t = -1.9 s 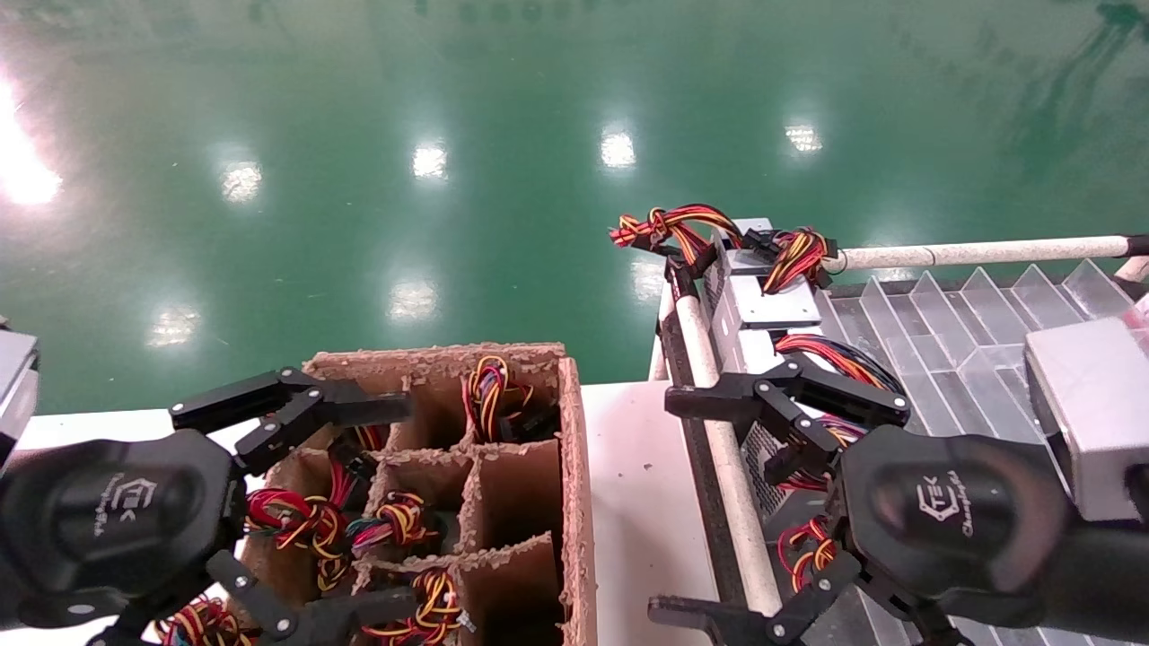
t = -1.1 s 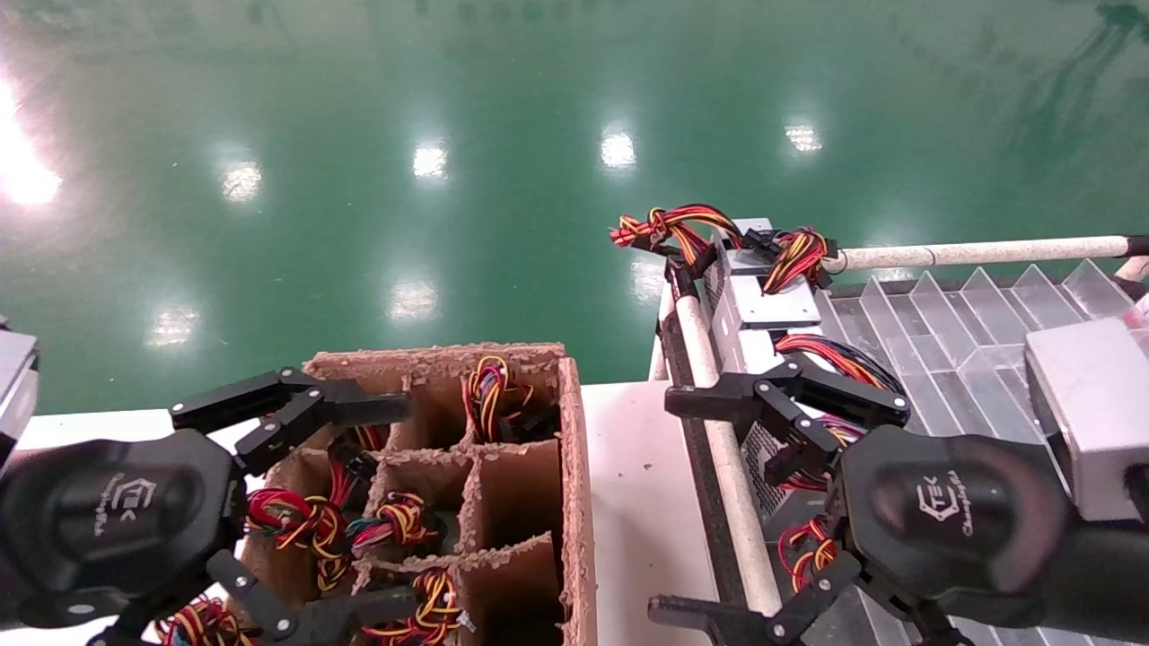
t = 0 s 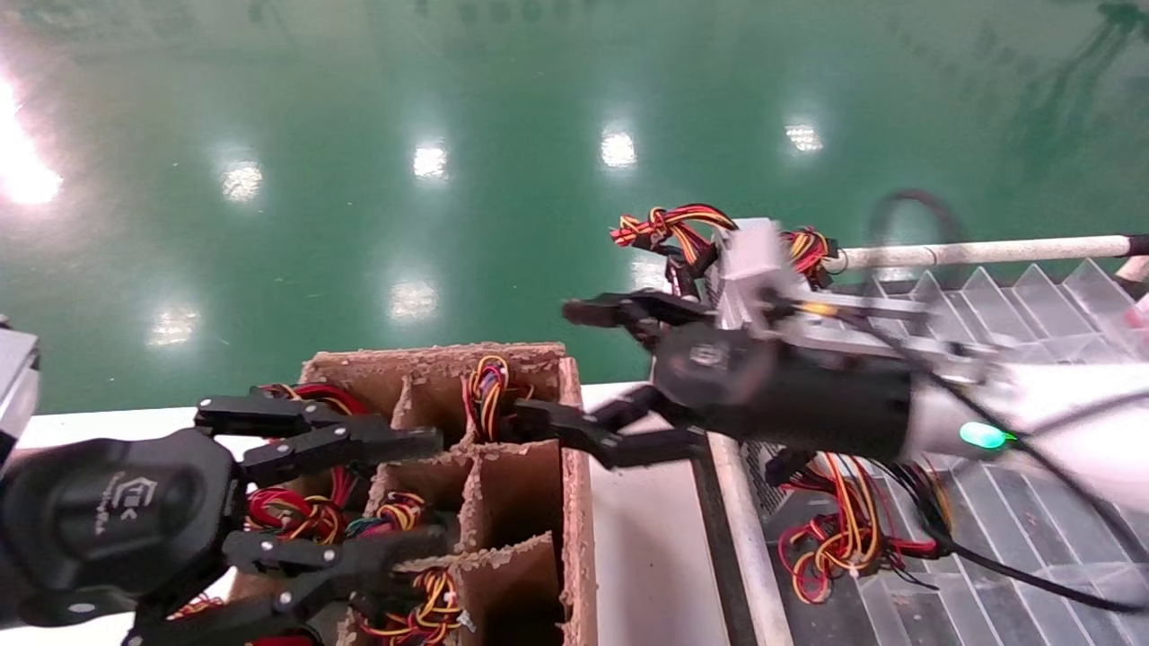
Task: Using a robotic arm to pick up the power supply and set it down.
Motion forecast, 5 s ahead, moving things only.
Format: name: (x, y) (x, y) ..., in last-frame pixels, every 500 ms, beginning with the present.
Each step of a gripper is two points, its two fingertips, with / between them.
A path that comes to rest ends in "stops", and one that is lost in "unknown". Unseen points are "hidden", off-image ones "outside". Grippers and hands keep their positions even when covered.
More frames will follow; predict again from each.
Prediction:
grey power supply with cable bundle: (506, 420) (506, 420) (506, 420) (506, 420) (506, 420) (504, 403) (532, 282) (713, 108) (984, 262) (966, 310) (923, 299)
robot's left gripper: (437, 550)/(435, 443) (446, 511)/(445, 474) (447, 497)/(447, 487) stops
robot's right gripper: (535, 421)/(566, 340) (464, 419)/(501, 353) (448, 430)/(487, 370) (457, 439)/(486, 394) (464, 425)/(477, 405) (457, 364)/(464, 354) (516, 120)/(525, 110) outside (1067, 64)/(1080, 56) (1028, 161)/(1040, 155) (897, 154)/(906, 148)

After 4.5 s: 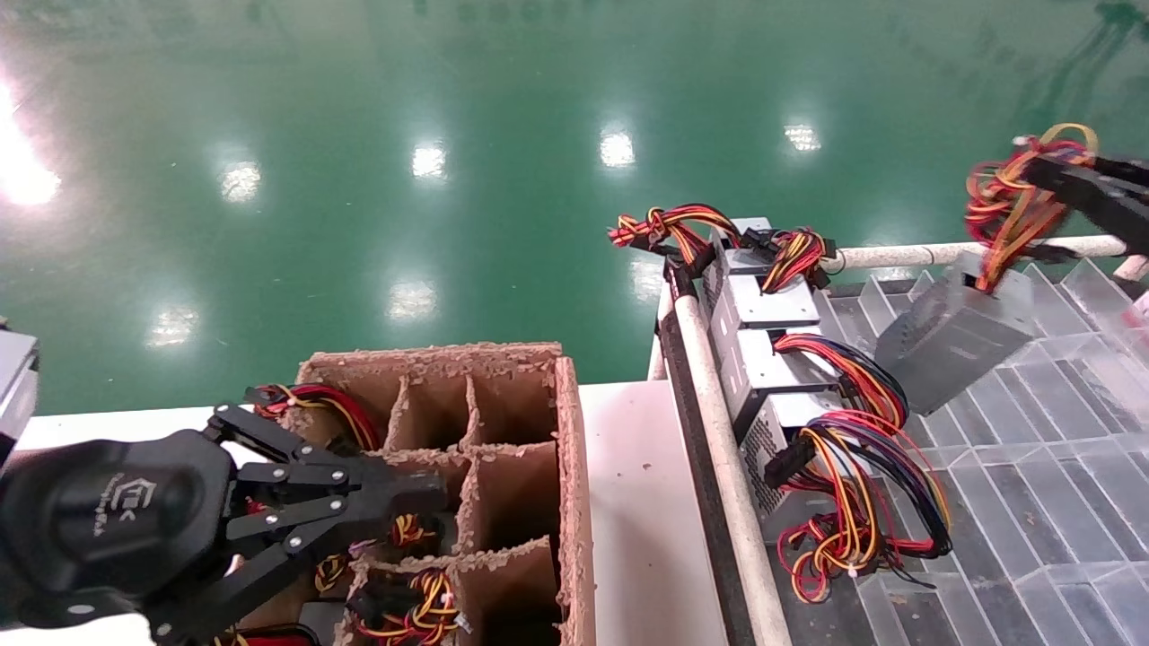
grey power supply with cable bundle: (966, 310) (923, 299) (881, 288) (838, 276) (837, 266) (838, 274) (838, 282) stops
robot's right gripper: (1028, 161)/(1040, 155) (897, 154)/(906, 148) (854, 147)/(863, 141) (846, 156)/(855, 151) (840, 147)/(850, 143) (825, 172)/(833, 167) (808, 191)/(822, 179) (811, 214)/(842, 179) (797, 212)/(840, 149) (770, 246)/(812, 175) (740, 307)/(775, 225)

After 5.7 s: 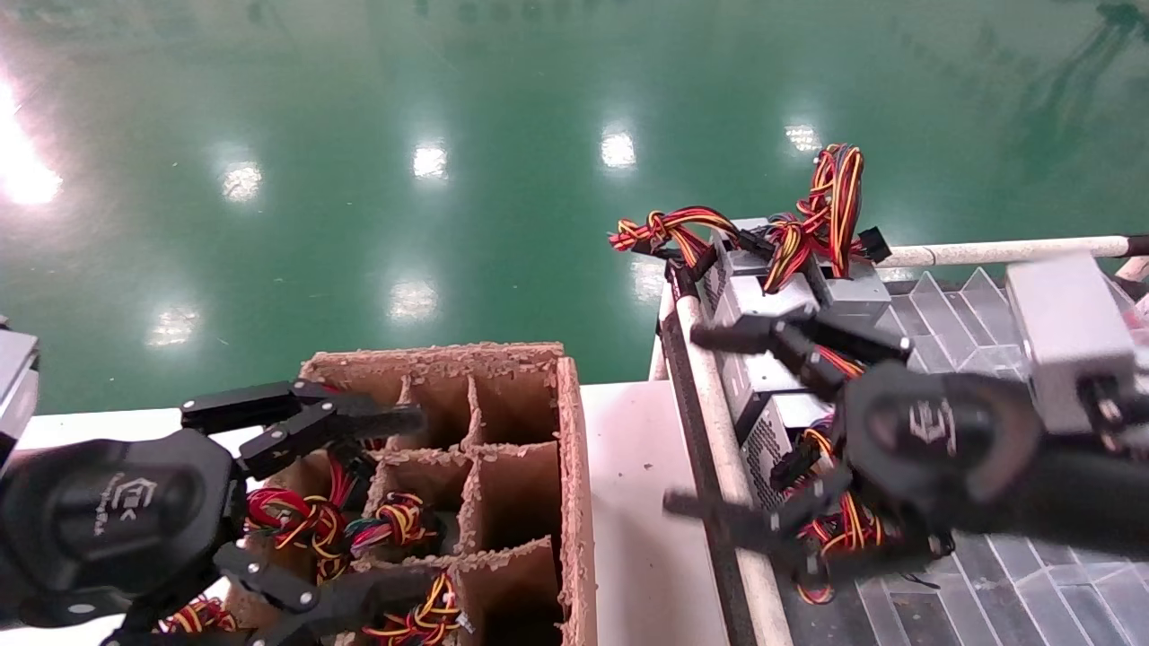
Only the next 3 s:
robot's left gripper: (433, 562)/(430, 434) (414, 597)/(414, 413) (408, 605)/(409, 408) stops
robot's right gripper: (696, 500)/(711, 367) (686, 644)/(686, 462) (687, 621)/(689, 448) (687, 612)/(691, 443) stops

